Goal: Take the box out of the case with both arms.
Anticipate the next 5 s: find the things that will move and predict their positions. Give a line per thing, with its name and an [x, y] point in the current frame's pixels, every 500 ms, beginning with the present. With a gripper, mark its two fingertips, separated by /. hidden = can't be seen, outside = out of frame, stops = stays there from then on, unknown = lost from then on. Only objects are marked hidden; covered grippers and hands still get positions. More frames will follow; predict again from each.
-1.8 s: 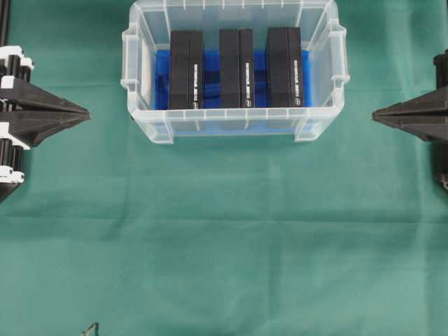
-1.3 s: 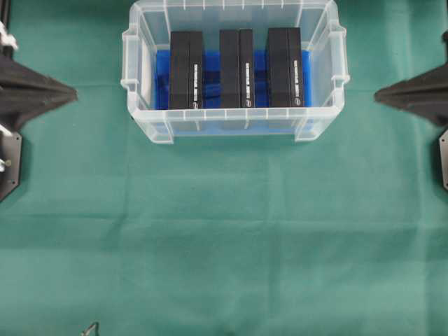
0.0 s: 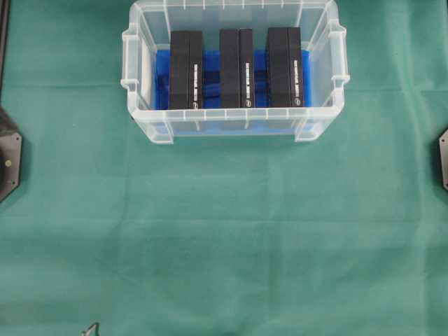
left gripper: [18, 127]/[18, 131] outside outside outside [9, 89]/[13, 89] [18, 73]/[22, 73] [37, 73]/[41, 73] [32, 73]/[41, 72] [3, 71]/[46, 69] [34, 67]/[82, 65] [67, 63]/[119, 61]
right gripper: outside outside outside outside outside outside outside [436, 55]/[443, 55] [429, 56]/[447, 55] [383, 52]/[415, 49] [337, 48]/[381, 43]

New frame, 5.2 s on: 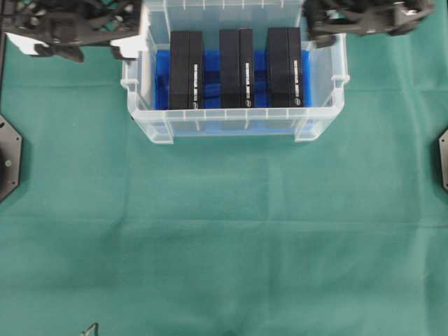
left gripper: [82, 61]/[134, 60] [124, 55]/[174, 55] [149, 51]/[197, 52] [159, 51]/[206, 52] [162, 51]/[207, 53] [162, 52]/[208, 53] [162, 51]/[208, 52] [162, 54]/[207, 56] [165, 63]/[208, 66] [167, 68]/[209, 71] [167, 70]/[207, 72]
right gripper: [316, 46]/[366, 41] [283, 44]/[330, 40] [269, 43]/[315, 39] [269, 43]/[315, 39] [269, 44]/[315, 39] [268, 44]/[314, 40] [268, 44]/[314, 40] [267, 49]/[313, 45] [265, 62]/[310, 59] [263, 71]/[307, 67] [262, 73]/[304, 69]

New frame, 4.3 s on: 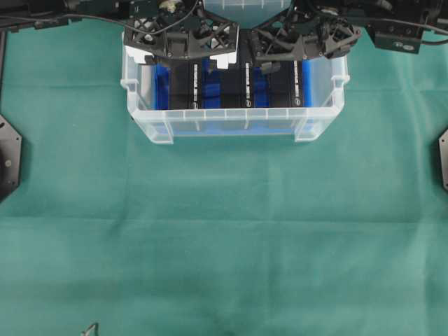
black rectangular box: [187, 79] [186, 79] [186, 79] [186, 79] [185, 79] [184, 73] [184, 65] [183, 56] [179, 45] [176, 33] [175, 31]
black rectangular box: [284, 77] [283, 77] [282, 77] [281, 77] [284, 76] [288, 66] [292, 52] [297, 38] [300, 27] [304, 15] [305, 13]
left gripper: [167, 68]/[209, 71] [167, 69]/[208, 71] [167, 71]/[207, 72] [167, 72]/[205, 73] [167, 72]/[204, 72] [165, 63]/[203, 63] [162, 48]/[204, 49] [160, 37]/[204, 38] outside outside outside
right gripper: [263, 71]/[308, 66] [263, 72]/[305, 68] [262, 73]/[302, 70] [261, 75]/[299, 71] [265, 72]/[302, 69] [268, 59]/[307, 55] [271, 38]/[313, 34] [274, 22]/[318, 18] outside outside outside

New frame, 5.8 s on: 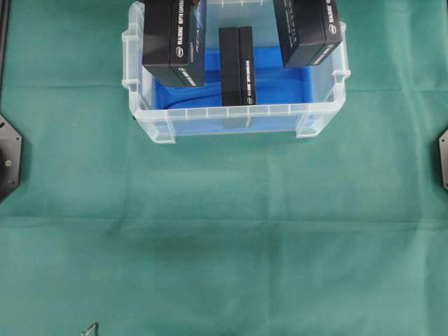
black rectangular box: [175, 31] [177, 48] [180, 65] [180, 125] [169, 213] [169, 221] [169, 217] [169, 213] [169, 209] [180, 221] [184, 225]
black rectangular box: [305, 13] [303, 33] [302, 53] [306, 122] [321, 191] [324, 202] [320, 202] [315, 202] [311, 202] [294, 217] [287, 220]
left gripper: outside outside [153, 48]/[208, 53] [152, 108]/[207, 113] [142, 208]/[199, 212] [142, 217]/[199, 222] [143, 213]/[198, 218] [144, 210]/[196, 213] [145, 207]/[194, 209] [160, 219]/[200, 220] [165, 223]/[203, 224]
right gripper: outside outside [274, 52]/[328, 45] [278, 117]/[334, 110] [292, 194]/[349, 186] [295, 206]/[352, 197] [291, 206]/[347, 198] [288, 207]/[341, 199] [285, 207]/[336, 200] [272, 220]/[314, 215] [268, 223]/[307, 217]

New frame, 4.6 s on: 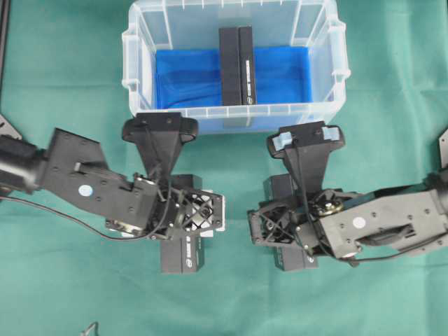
left gripper: [163, 222]/[202, 223] [165, 224]/[204, 224] [168, 225]/[206, 226] [165, 226]/[209, 227] [158, 223]/[212, 224] [144, 207]/[203, 210] [128, 201]/[190, 205] [112, 201]/[173, 205] [86, 198]/[144, 202] [46, 191]/[95, 194] [7, 183]/[46, 186]
right gripper: [270, 223]/[309, 218] [267, 223]/[306, 217] [265, 222]/[302, 215] [261, 222]/[305, 214] [263, 217]/[317, 208] [285, 197]/[345, 189] [301, 190]/[363, 182] [313, 190]/[375, 181] [338, 186]/[392, 176] [380, 175]/[418, 165] [423, 164]/[443, 155]

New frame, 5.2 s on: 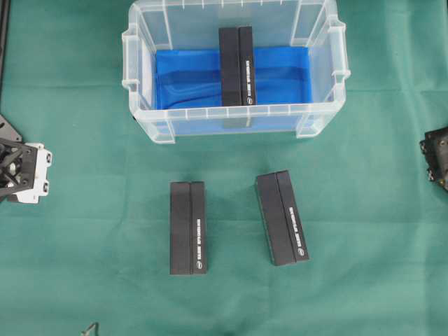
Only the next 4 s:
left gripper: [0, 182]/[38, 185] [0, 153]/[38, 156] [0, 89]/[47, 91] [10, 75]/[57, 76] [14, 70]/[61, 71] stops
right gripper: [429, 162]/[447, 153] [426, 133]/[447, 125] [428, 71]/[447, 64] [427, 56]/[447, 50] [426, 51]/[447, 46] [425, 53]/[447, 47] stops

